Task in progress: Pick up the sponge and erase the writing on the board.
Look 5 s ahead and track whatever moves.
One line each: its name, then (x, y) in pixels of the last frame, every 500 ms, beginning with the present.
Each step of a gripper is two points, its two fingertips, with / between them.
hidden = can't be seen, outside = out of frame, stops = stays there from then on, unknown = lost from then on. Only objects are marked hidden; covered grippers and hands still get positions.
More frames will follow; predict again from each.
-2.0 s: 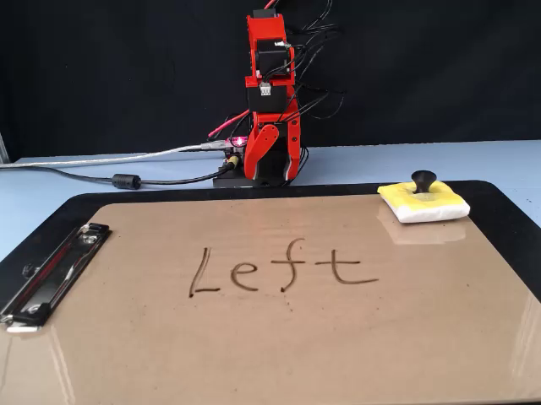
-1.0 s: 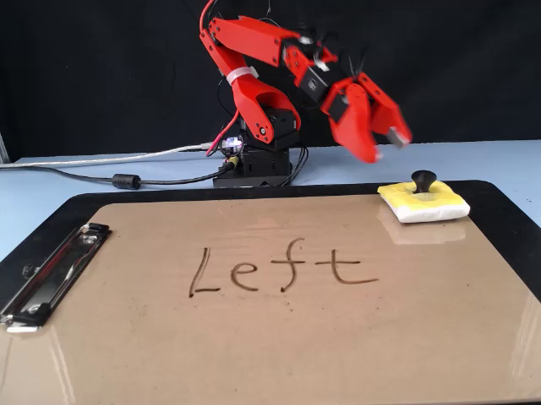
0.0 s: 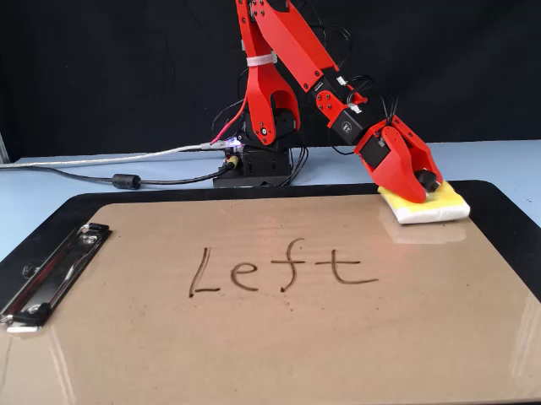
yellow and white sponge with black knob: (424, 202) (358, 168) (235, 212) (198, 248) (204, 236) (208, 243) (211, 258) (236, 239) (249, 250) (243, 288) (265, 278)
red robot gripper: (423, 202)/(441, 184) (354, 164)/(380, 155) (220, 208)/(249, 210) (179, 237)/(209, 243) (188, 227)/(215, 232) (193, 235)/(220, 239) (195, 249)/(225, 253) (219, 235)/(248, 237) (232, 244)/(265, 244) (224, 283)/(260, 283) (246, 275)/(281, 275)

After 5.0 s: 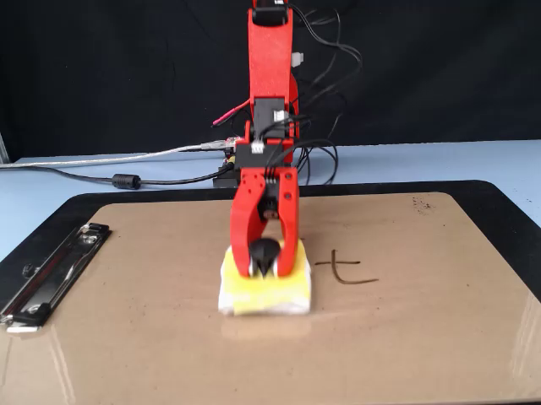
yellow and white sponge with black knob: (265, 278) (291, 220) (304, 224) (317, 229) (325, 231) (317, 223) (309, 216) (328, 230) (367, 230) (416, 198) (415, 197)
red robot gripper: (246, 275)/(281, 275) (276, 220)/(303, 219) (289, 224)/(319, 221) (303, 227)/(334, 223) (312, 229)/(344, 224) (304, 222)/(334, 218) (296, 215)/(324, 212) (315, 228)/(344, 223) (357, 225)/(387, 217) (417, 196)/(436, 181) (425, 158)/(448, 143)

